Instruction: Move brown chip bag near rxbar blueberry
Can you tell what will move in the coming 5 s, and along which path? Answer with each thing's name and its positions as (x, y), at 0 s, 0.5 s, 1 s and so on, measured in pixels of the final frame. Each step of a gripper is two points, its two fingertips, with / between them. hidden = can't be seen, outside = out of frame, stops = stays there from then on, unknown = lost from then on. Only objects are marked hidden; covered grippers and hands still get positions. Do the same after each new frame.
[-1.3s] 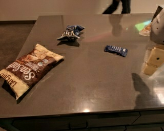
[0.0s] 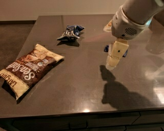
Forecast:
brown chip bag: (30, 70) (30, 70) (30, 70) (30, 70) (30, 70) (30, 70) (30, 70) (30, 69) (39, 65) (55, 59) (72, 53)
robot gripper: (109, 69)/(108, 61) (93, 68)/(92, 61) (76, 68)/(75, 60) (64, 69)/(62, 61) (59, 71)/(57, 63) (54, 73)/(53, 64) (53, 72)/(52, 66) (53, 67)/(52, 64) (60, 58)/(60, 56) (74, 51)/(74, 49) (89, 46)/(88, 44)

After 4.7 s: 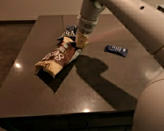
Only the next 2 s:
brown chip bag: (60, 57) (76, 52) (87, 50) (95, 49) (100, 48)
robot gripper: (79, 49)/(78, 47) (93, 45)/(92, 43) (104, 43)/(104, 41) (113, 43)/(112, 41) (118, 43)/(117, 41)

